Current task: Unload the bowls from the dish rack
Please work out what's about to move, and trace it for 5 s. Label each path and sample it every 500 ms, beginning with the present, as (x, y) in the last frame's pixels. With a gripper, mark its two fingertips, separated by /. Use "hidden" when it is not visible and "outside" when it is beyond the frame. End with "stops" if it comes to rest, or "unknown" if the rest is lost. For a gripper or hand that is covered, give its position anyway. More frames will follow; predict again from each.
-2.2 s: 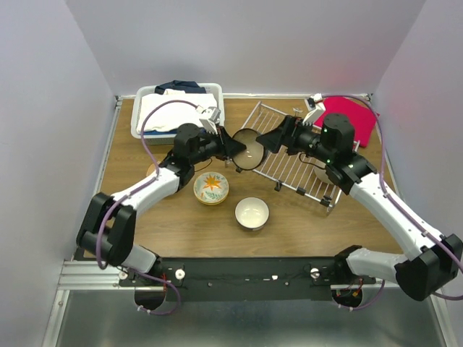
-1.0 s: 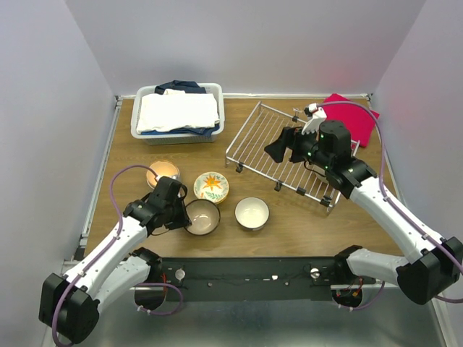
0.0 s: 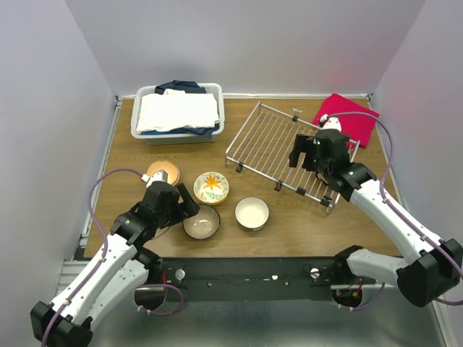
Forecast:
beige bowl with white interior: (327, 171) (327, 171) (327, 162) (323, 154) (323, 154) hidden (329, 148) (330, 147) (329, 146) (325, 146) (318, 145)
robot's left gripper: (178, 215)/(198, 206) (149, 191)/(172, 185) (145, 189)/(169, 184) (143, 189)/(167, 183) (142, 189)/(167, 183) (142, 188)/(167, 182) (142, 188)/(167, 182) (142, 188)/(167, 182) (142, 188)/(166, 182) (142, 188)/(166, 182) (148, 186)/(173, 182)
robot's right gripper: (291, 155)/(316, 157) (315, 161)/(339, 168) (304, 159)/(327, 162) (293, 140)/(315, 139) (307, 149)/(330, 141) (316, 163)/(334, 147) (310, 162)/(325, 145) (314, 159)/(329, 142) (314, 155)/(326, 142) (311, 155)/(323, 142) (300, 151)/(316, 141)

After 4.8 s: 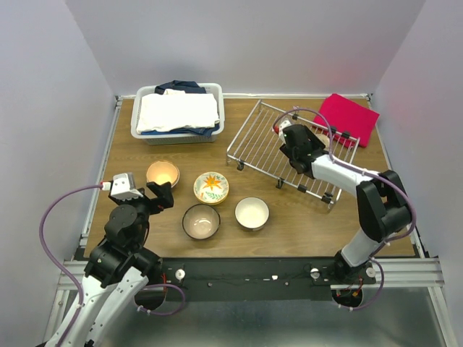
beige bowl with white interior: (318, 145) hidden (285, 134) (271, 133) (258, 132) (254, 132) (247, 135) (228, 164) (208, 194) (200, 210) (200, 217)
robot's left gripper: (143, 187)/(168, 182) (166, 181)/(189, 179) (197, 159)/(218, 161) (220, 139)/(239, 141) (239, 132)/(254, 132) (247, 132)/(251, 131) (241, 133)/(241, 133) (205, 155)/(205, 155) (188, 204)/(188, 204) (186, 215)/(186, 215) (186, 219)/(188, 219)
robot's right gripper: (305, 154)/(319, 142) (291, 143)/(310, 136) (275, 136)/(293, 134) (265, 127)/(282, 128) (258, 127)/(271, 130) (257, 128)/(269, 131) (261, 128)/(275, 130) (278, 133)/(298, 133) (284, 137)/(307, 137) (287, 141)/(309, 141) (288, 142)/(310, 143)

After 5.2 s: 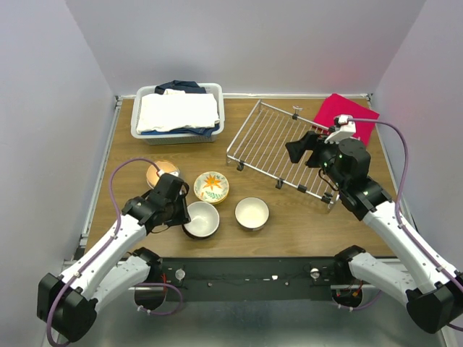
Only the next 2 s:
robot's left gripper: (185, 220)/(190, 219) (175, 215)/(196, 211) (147, 200)/(171, 194) (114, 208)/(133, 199) (112, 214)/(130, 202)
robot's right gripper: (288, 143)/(310, 144) (294, 144)/(318, 146) (327, 144)/(355, 148) (355, 163)/(383, 168) (363, 175)/(390, 180)

